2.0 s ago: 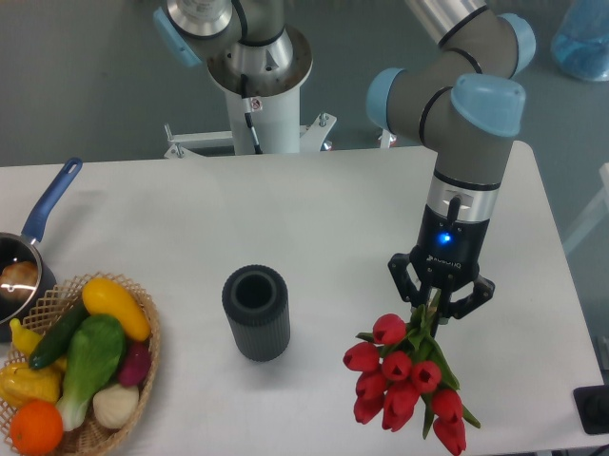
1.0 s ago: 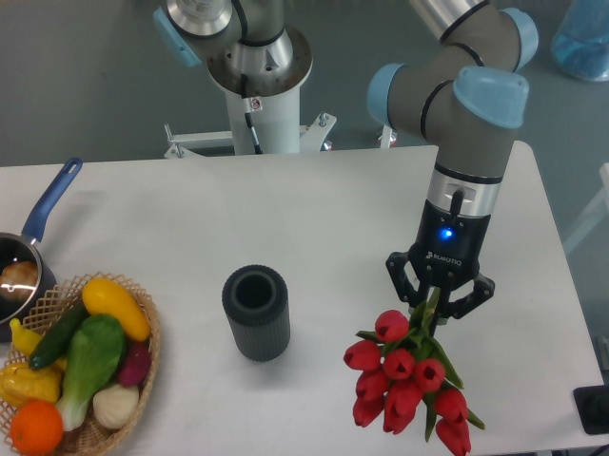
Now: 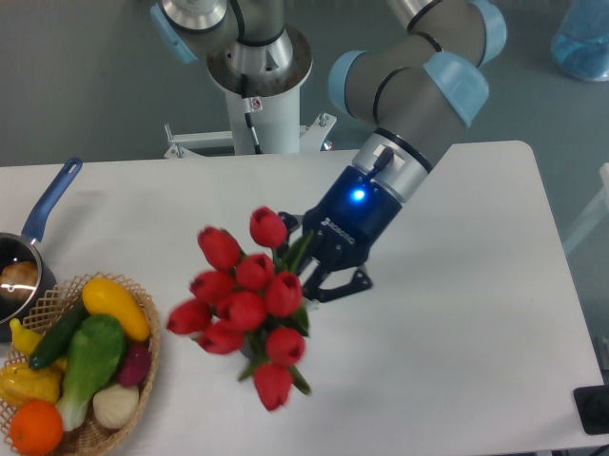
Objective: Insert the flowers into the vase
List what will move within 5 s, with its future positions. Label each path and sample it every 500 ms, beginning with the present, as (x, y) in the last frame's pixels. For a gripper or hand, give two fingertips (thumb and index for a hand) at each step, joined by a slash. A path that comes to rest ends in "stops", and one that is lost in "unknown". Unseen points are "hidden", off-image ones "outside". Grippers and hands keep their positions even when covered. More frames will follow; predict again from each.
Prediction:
red tulip bouquet: (253, 302) (249, 272) (246, 243) (242, 213) (241, 215) (241, 218) (240, 221) (239, 226) (239, 232) (241, 241) (248, 251)
gripper: (278, 317)/(270, 310) (249, 285)/(241, 277) (241, 270)/(235, 263) (243, 261)/(237, 254) (244, 262)/(238, 255) (245, 269)/(239, 261) (242, 270)/(236, 263) (240, 271)/(234, 263) (239, 273)/(232, 266) (240, 281)/(234, 273) (247, 288)/(240, 280)

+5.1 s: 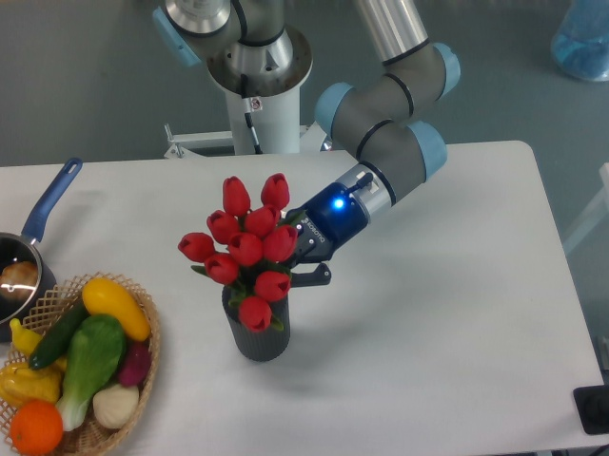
red tulip bouquet: (248, 253) (253, 259) (253, 262) (254, 266) (254, 269) (255, 271) (257, 271) (253, 271) (249, 268) (246, 263) (244, 258)
gripper: (249, 289)/(242, 281) (254, 294)/(246, 284) (254, 296)/(246, 287) (255, 299)/(247, 289) (257, 301)/(248, 291) (259, 302)/(248, 289) (263, 305)/(247, 285) (268, 308)/(244, 280) (277, 311)/(244, 271) (280, 309)/(242, 263) (281, 304)/(243, 261)

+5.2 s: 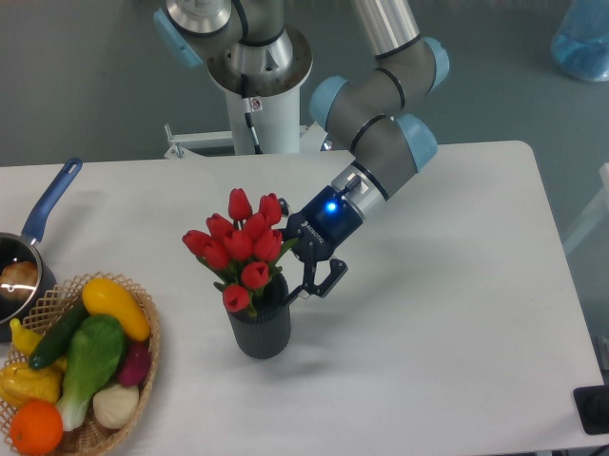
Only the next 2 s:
human hand: outside outside outside (249, 347)/(320, 318) (246, 348)/(304, 317)
gripper: (283, 302)/(245, 260) (300, 298)/(260, 258) (335, 280)/(292, 246) (475, 226)/(419, 210) (577, 138)/(518, 131)

